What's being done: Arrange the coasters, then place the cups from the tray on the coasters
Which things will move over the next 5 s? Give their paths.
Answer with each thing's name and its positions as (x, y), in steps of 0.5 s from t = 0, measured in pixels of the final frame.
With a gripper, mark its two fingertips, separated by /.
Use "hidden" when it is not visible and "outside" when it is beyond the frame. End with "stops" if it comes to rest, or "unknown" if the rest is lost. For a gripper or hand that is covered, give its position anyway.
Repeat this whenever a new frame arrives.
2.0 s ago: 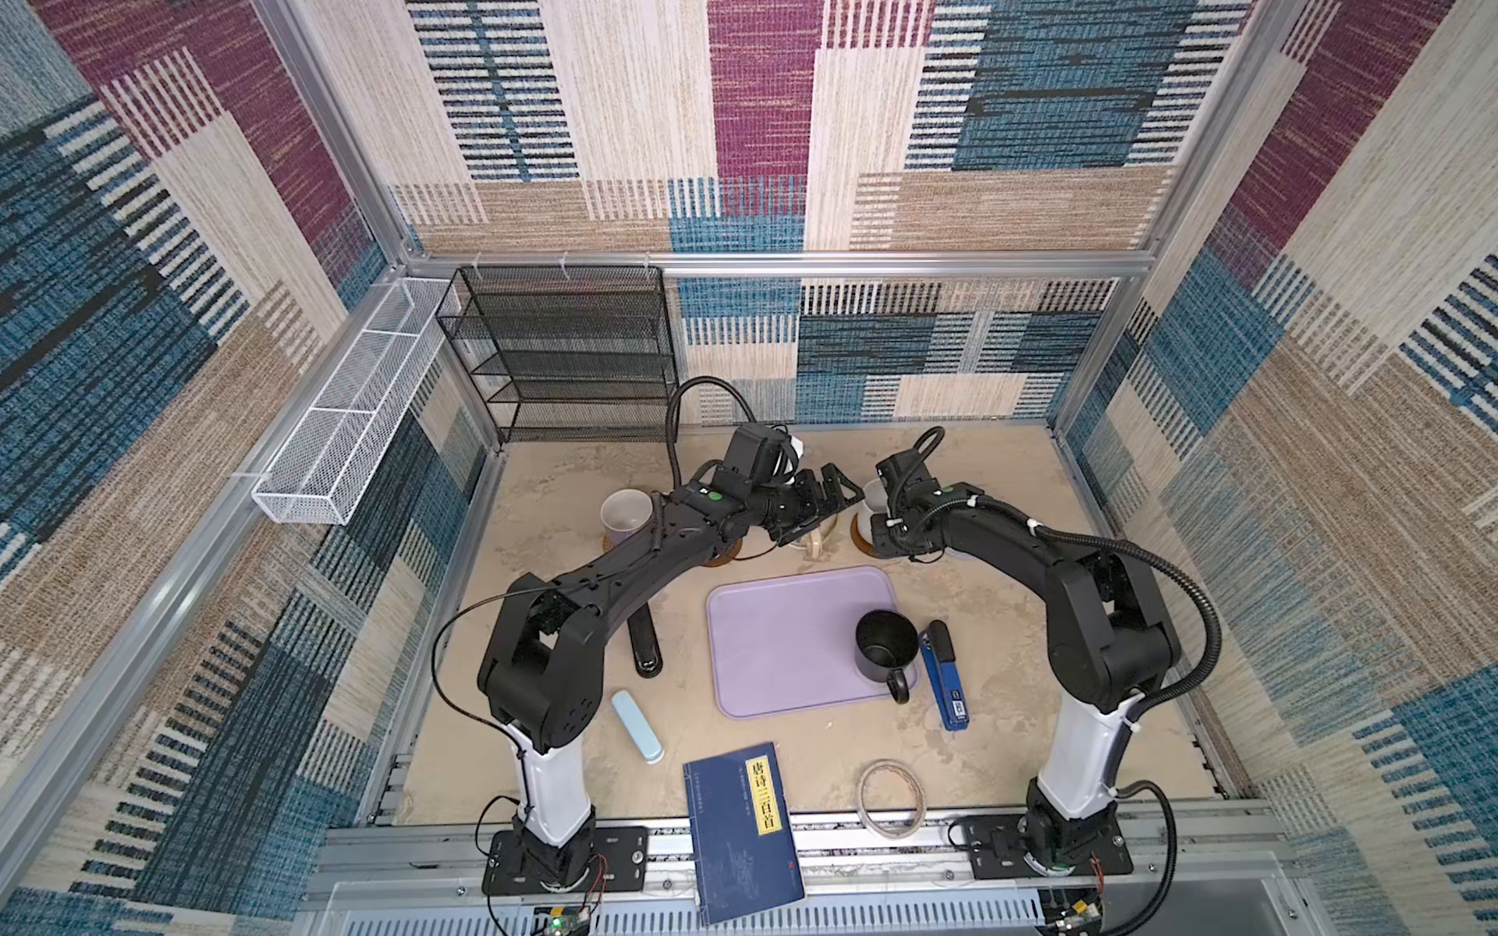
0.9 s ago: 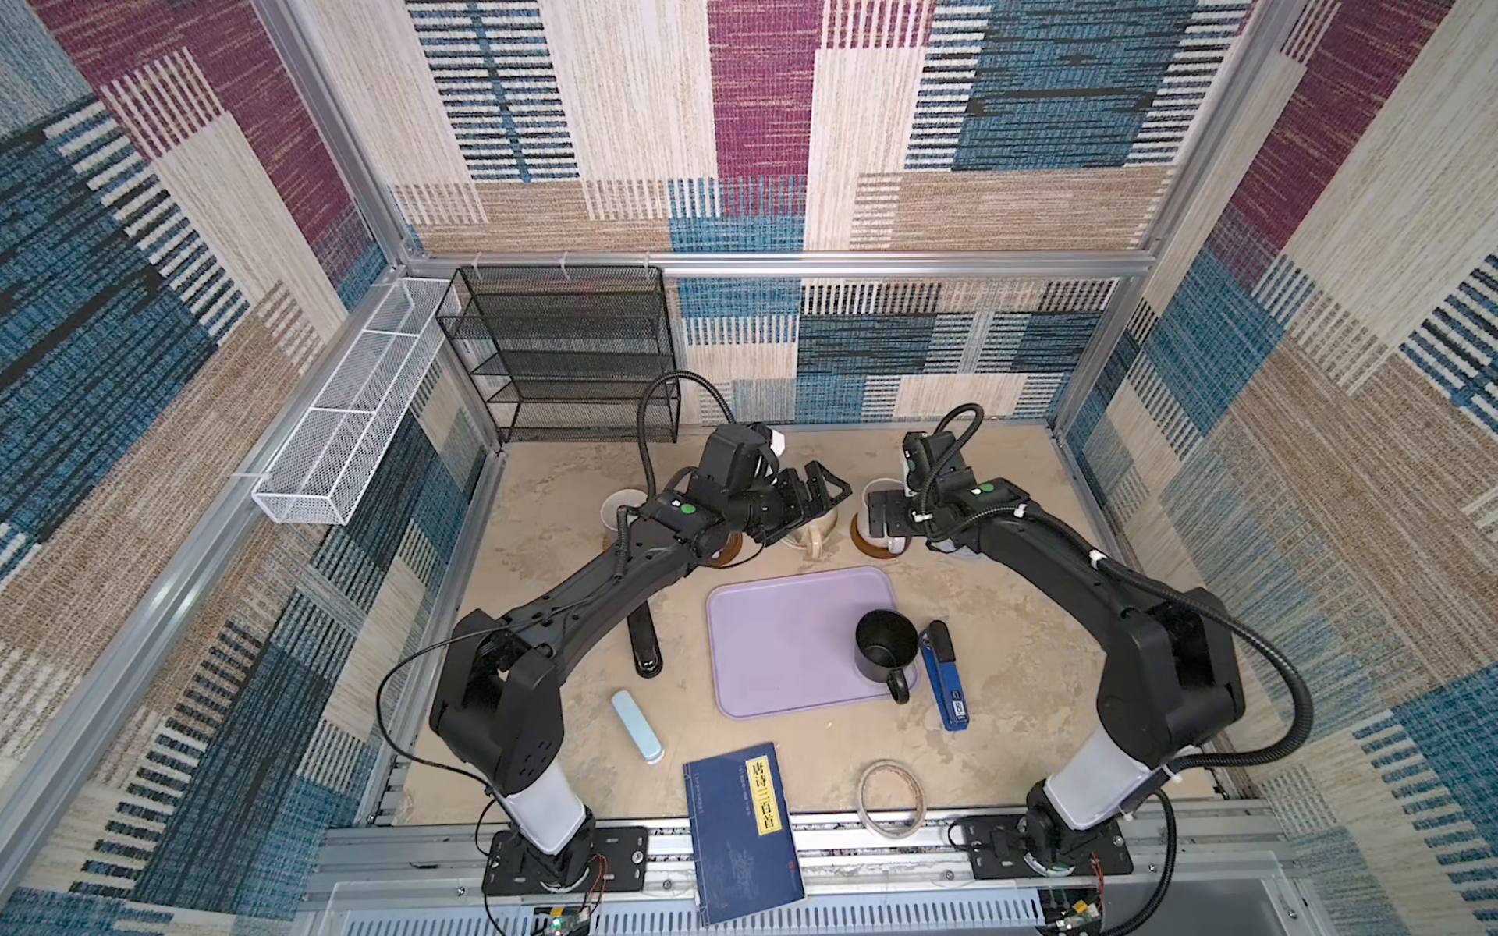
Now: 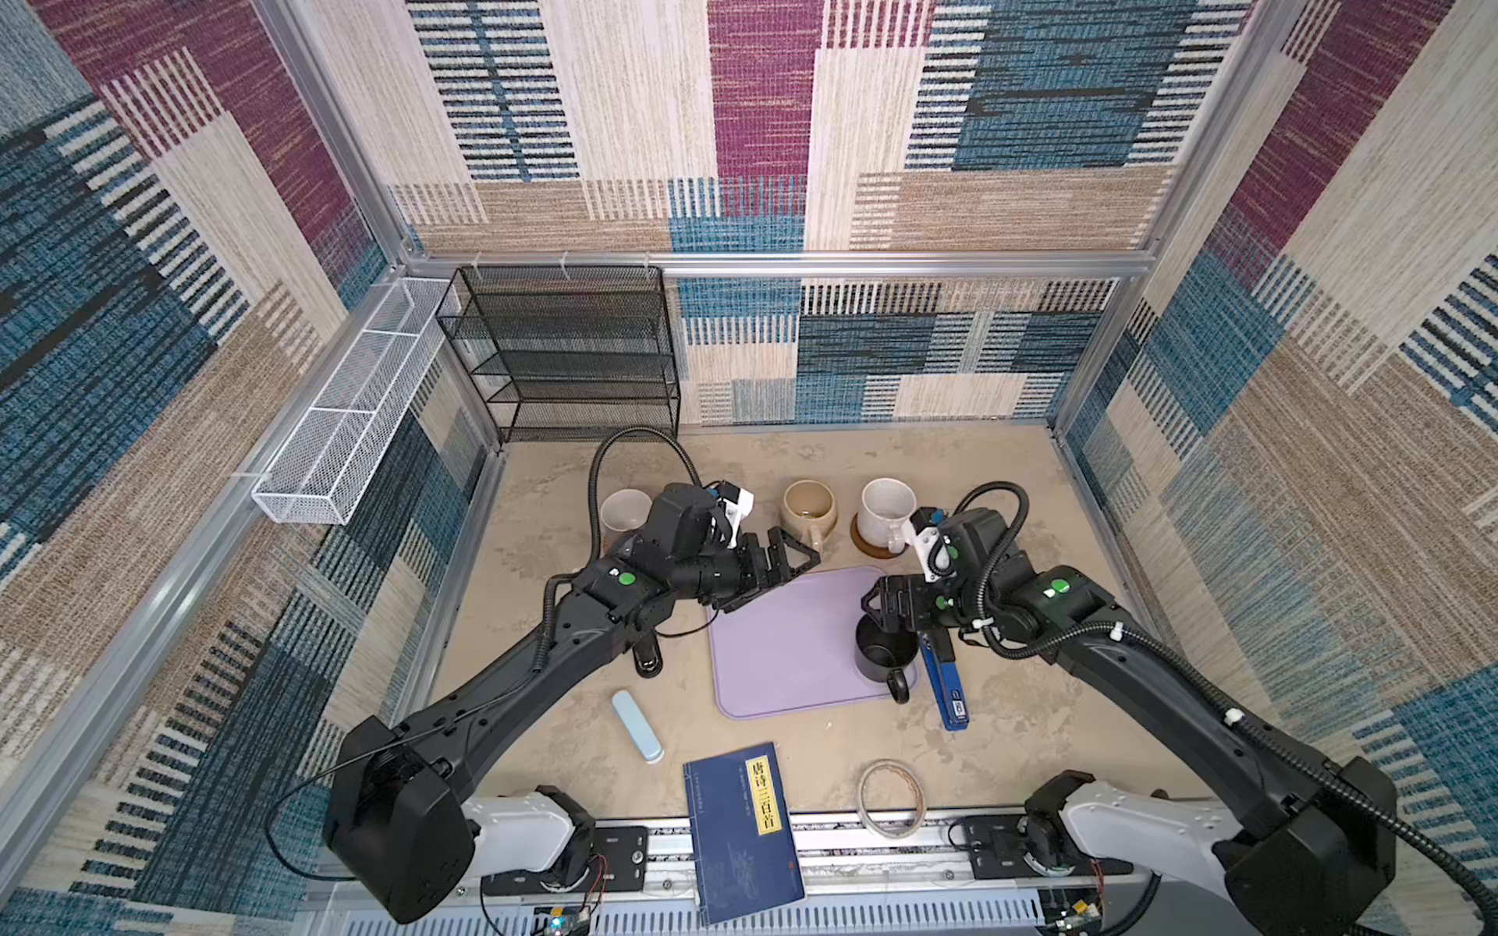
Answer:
black mug: (885, 648) (885, 648) (885, 646) (885, 643) (885, 640) (885, 635) (883, 630) (879, 626) (872, 623) (869, 612) (861, 587)
robot's left gripper: (776, 582)/(819, 559) (779, 633)/(823, 610) (771, 636)/(813, 610) (776, 634)/(816, 605) (783, 637)/(822, 609) (786, 639)/(825, 610) (788, 641)/(828, 613) (793, 641)/(831, 612) (795, 638)/(834, 609) (797, 634)/(836, 605) (799, 612)/(839, 585)
robot's right gripper: (864, 602)/(917, 600) (871, 674)/(922, 666) (879, 696)/(915, 691) (875, 683)/(901, 680) (880, 680)/(898, 678) (885, 675)/(897, 674) (883, 672)/(894, 670) (880, 666)/(891, 664) (875, 663)/(886, 661) (872, 650)/(882, 648) (864, 625)/(875, 623)

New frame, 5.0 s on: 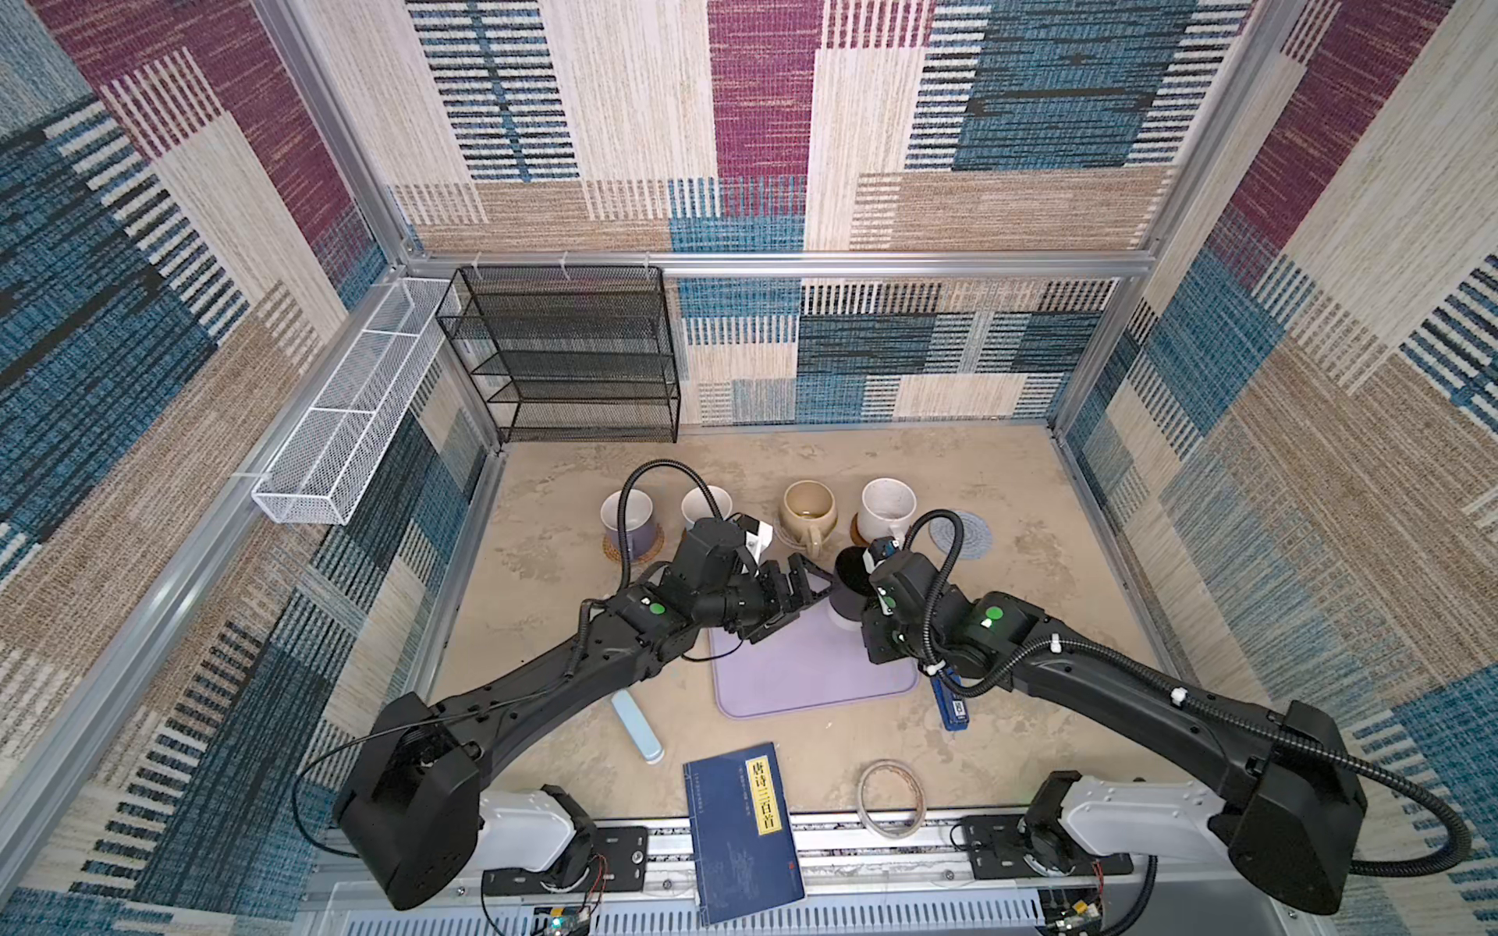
black mug: (861, 587) (859, 606) (863, 616) (868, 624) (866, 626) (864, 626) (864, 618) stops
robot's left gripper: (799, 612)/(839, 585) (802, 585)/(844, 561) (792, 612)/(834, 586) (791, 627)/(832, 599) stops
robot's right gripper: (864, 625)/(875, 623) (865, 609)/(876, 606) (879, 647)/(889, 644) (874, 662)/(884, 659) (864, 667)/(882, 662) (859, 667)/(879, 661) (866, 660)/(873, 658) stops

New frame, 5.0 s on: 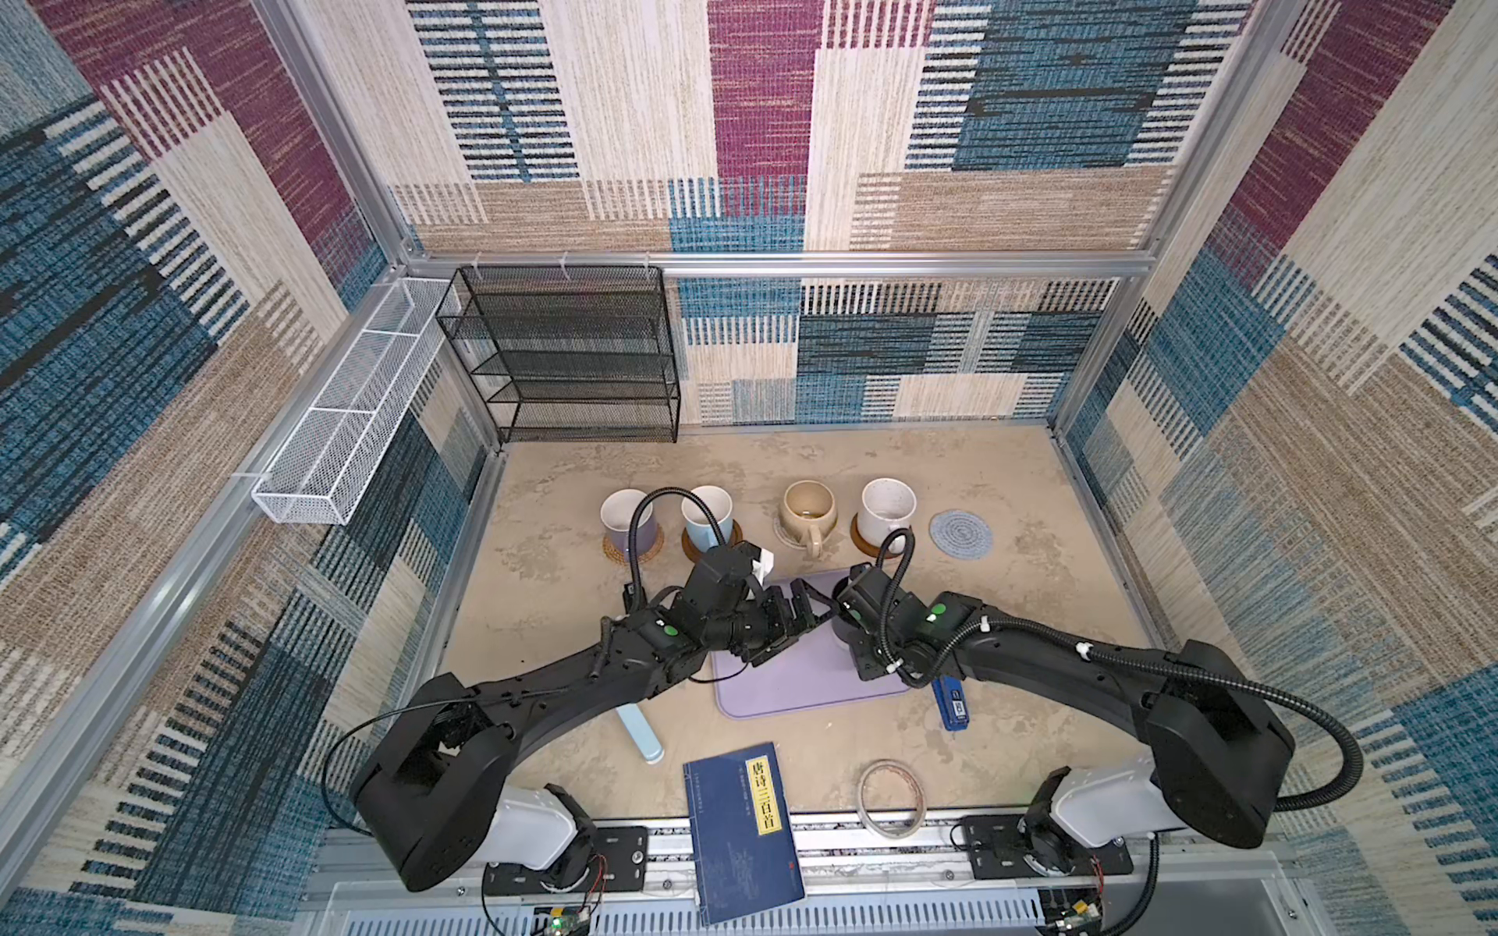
black mug: (859, 613) (873, 583) (907, 540) (957, 497) (974, 493) (974, 499) stops
robot's left gripper: (798, 636)/(838, 609) (801, 633)/(841, 605) (826, 576)/(866, 551) (864, 533)/(907, 511) (881, 530)/(923, 508) (889, 525)/(931, 503) (888, 529)/(930, 506) (885, 536)/(927, 513) (880, 537)/(923, 515) (873, 531)/(917, 509) (757, 542)/(812, 536)
robot's right gripper: (865, 650)/(875, 647) (872, 634)/(882, 631) (900, 570)/(911, 569) (950, 528)/(960, 528) (967, 523)/(978, 524) (972, 522)/(982, 523) (966, 541)/(975, 541) (965, 540)/(975, 540) (966, 540)/(976, 540) (965, 534)/(994, 535) (973, 517)/(1036, 532)

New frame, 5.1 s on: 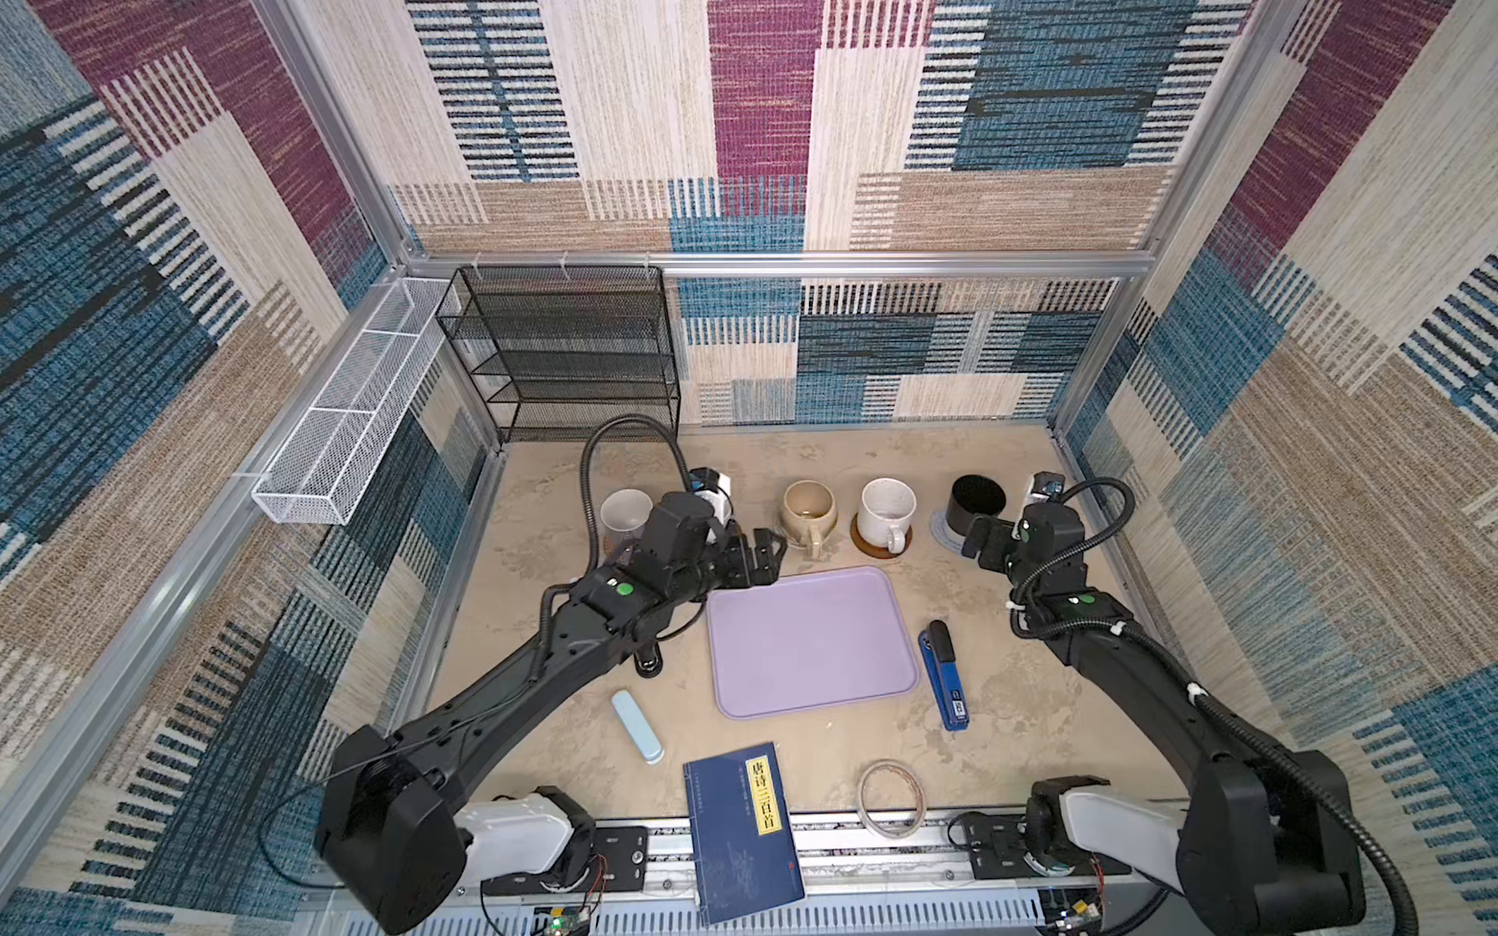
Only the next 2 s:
robot's left gripper: (730, 547)/(787, 544) (588, 594)/(652, 591) (552, 590)/(613, 585) (559, 566)/(617, 561) (572, 559)/(628, 558)

